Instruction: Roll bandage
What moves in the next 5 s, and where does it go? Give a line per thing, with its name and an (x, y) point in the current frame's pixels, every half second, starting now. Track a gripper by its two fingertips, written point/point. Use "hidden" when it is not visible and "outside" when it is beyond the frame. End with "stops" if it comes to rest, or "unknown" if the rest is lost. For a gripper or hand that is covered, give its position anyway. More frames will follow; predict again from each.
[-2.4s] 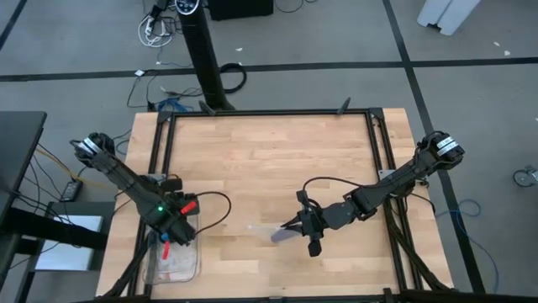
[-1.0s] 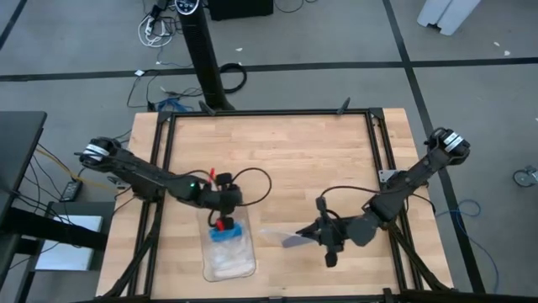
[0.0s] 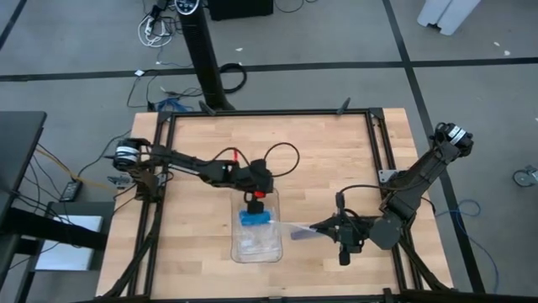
clear bag with grey bandage: (299, 230) (296, 226) (291, 223) (282, 218) (271, 212) (261, 207) (259, 207) (257, 207) (256, 216) (256, 223) (255, 225)
robot's left gripper: (272, 190)/(272, 192) (271, 176)/(271, 184) (276, 198)/(273, 210) (287, 207)/(284, 217) (276, 206)/(276, 207) (260, 193)/(260, 193) (248, 193)/(248, 193) (244, 191)/(244, 191) (248, 212)/(248, 212) (250, 236)/(250, 243) (250, 240)/(250, 254)
robot's right gripper: (310, 228)/(310, 228) (309, 225)/(309, 225) (301, 216)/(301, 216) (300, 217)/(300, 217) (300, 217)/(300, 214) stops

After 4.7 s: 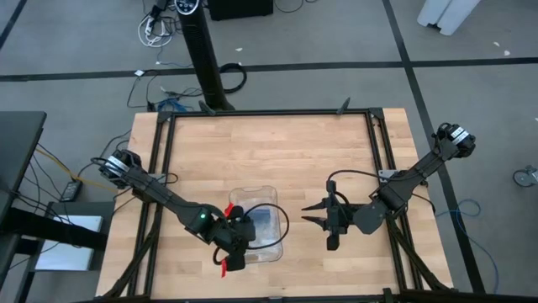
robot's left gripper: (249, 236)/(250, 246) (249, 238)/(248, 252) (250, 226)/(250, 233) (261, 215)/(260, 222) (252, 203)/(251, 210) (245, 189)/(246, 194) (245, 178)/(245, 184) (226, 171)/(226, 175) (217, 168)/(217, 172) (213, 159)/(214, 163) (211, 162)/(211, 166)
robot's right gripper: (302, 216)/(302, 210) (293, 217)/(293, 213) (280, 219)/(280, 219) (283, 223)/(283, 223) (279, 190)/(279, 190) (279, 180)/(279, 180) (287, 176)/(287, 176) (313, 176)/(313, 176) (326, 174)/(326, 174) (338, 169)/(338, 169) (334, 168)/(334, 168)

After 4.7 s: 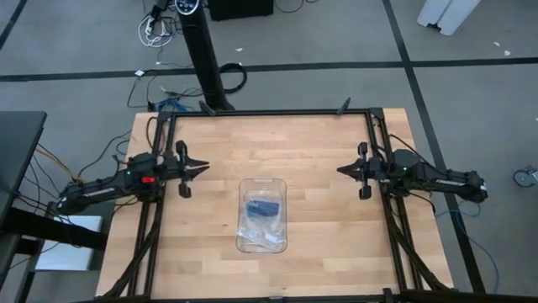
robot's right gripper: (337, 169)/(337, 169) (333, 167)/(333, 167) (332, 169)/(332, 167) (333, 160)/(334, 159) stops

